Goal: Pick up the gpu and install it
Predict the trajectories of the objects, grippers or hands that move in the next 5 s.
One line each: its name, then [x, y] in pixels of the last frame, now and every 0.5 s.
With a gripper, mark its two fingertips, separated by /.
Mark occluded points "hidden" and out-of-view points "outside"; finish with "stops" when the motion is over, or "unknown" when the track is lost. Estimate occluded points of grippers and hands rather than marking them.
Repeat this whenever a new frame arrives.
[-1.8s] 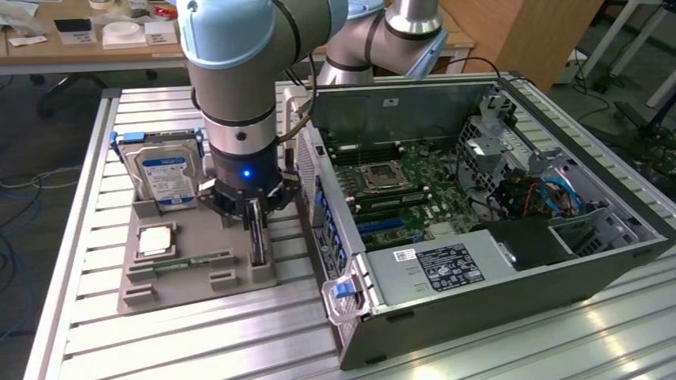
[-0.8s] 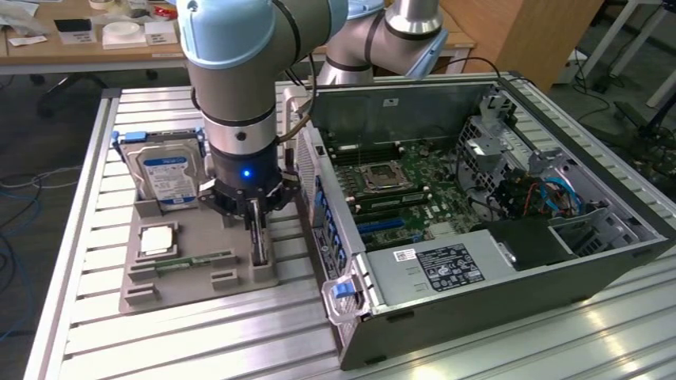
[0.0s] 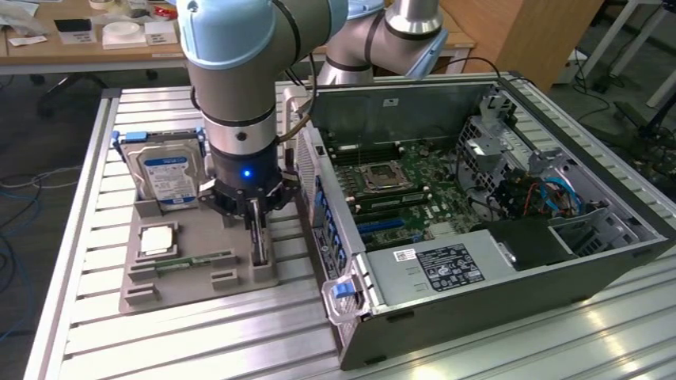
graphics card: [257, 225] [256, 223] [256, 220] [255, 217] [254, 212] [253, 205] [253, 197] [252, 190] [252, 185] [251, 180] [251, 175]
gripper: [262, 222]/[251, 224] [262, 222]/[251, 224] [262, 219]/[250, 220] [262, 215]/[250, 217] [261, 211]/[249, 212] [260, 205]/[248, 206] [260, 197]/[247, 199] [259, 189]/[246, 190] [258, 181]/[245, 183] [257, 175]/[244, 176] [257, 174]/[244, 175]

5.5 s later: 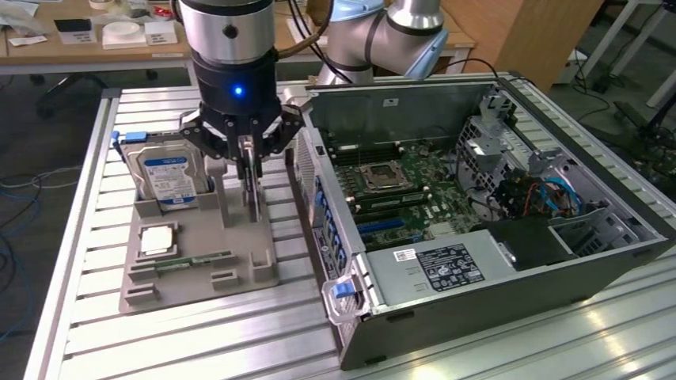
graphics card: [250, 170] [249, 162] [248, 151] [247, 134] [245, 117] [244, 110] [245, 109] [247, 109] [255, 108] [264, 108] [272, 107]
gripper: [257, 173]/[244, 175] [257, 169]/[243, 170] [256, 160]/[242, 161] [254, 135]/[239, 136] [253, 126]/[238, 127] [252, 120]/[237, 121] [252, 119]/[237, 120] [253, 119]/[238, 120] [259, 118]/[243, 119] [267, 118]/[252, 119] [276, 117]/[261, 118]

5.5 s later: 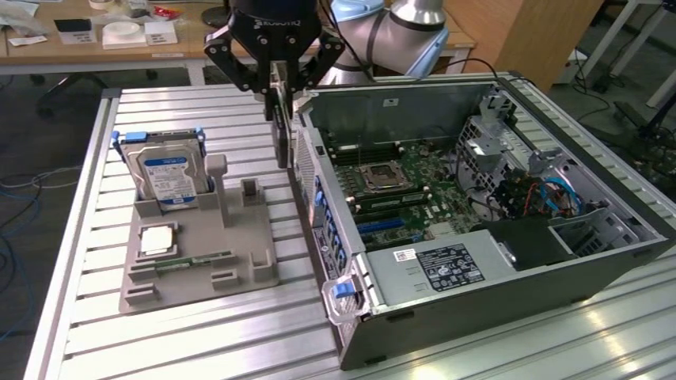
graphics card: [281, 107] [291, 106] [302, 106] [312, 105] [322, 104] [331, 104] [340, 103] [350, 102] [359, 101] [369, 101] [379, 100]
gripper: [285, 116]/[271, 117] [295, 115]/[281, 116] [305, 114]/[291, 115] [314, 113]/[300, 114] [323, 112]/[309, 113] [331, 111]/[318, 112] [340, 110]/[327, 111] [350, 109]/[336, 110] [360, 108]/[347, 109] [370, 107]/[357, 108] [379, 106]/[367, 107]

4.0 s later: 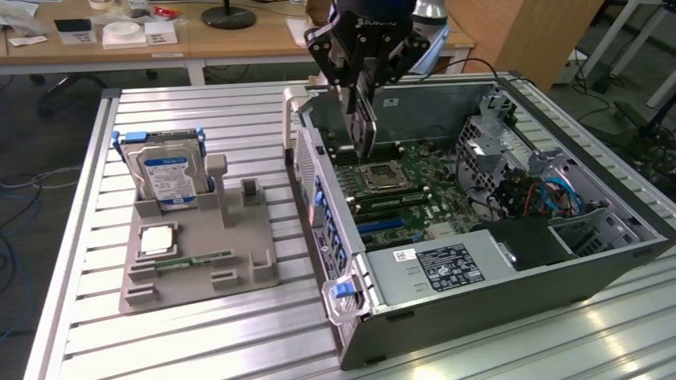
graphics card: [359, 101] [369, 101] [379, 100] [390, 99] [400, 98] [411, 98] [423, 97] [434, 96] [445, 95] [455, 94] [466, 94]
gripper: [360, 108]/[347, 109] [370, 107]/[357, 108] [379, 106]/[367, 107] [390, 105]/[377, 106] [401, 104]/[388, 105] [412, 103]/[400, 104] [424, 102]/[412, 102] [436, 101]/[425, 101] [447, 99]/[436, 100] [458, 98]/[447, 99] [469, 97]/[459, 98]

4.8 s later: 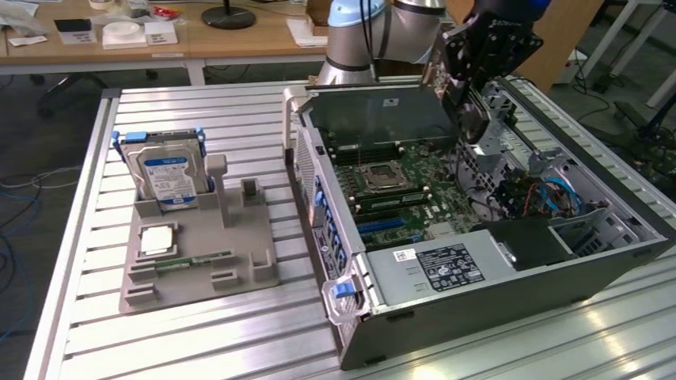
graphics card: [462, 94] [472, 93] [480, 93] [487, 93] [494, 93] [500, 94] [507, 94] stops
gripper: [465, 98]/[454, 98] [476, 97]/[465, 97] [486, 96]/[475, 96] [496, 95]/[486, 96] [506, 94]/[496, 95] [514, 93]/[504, 94] stops

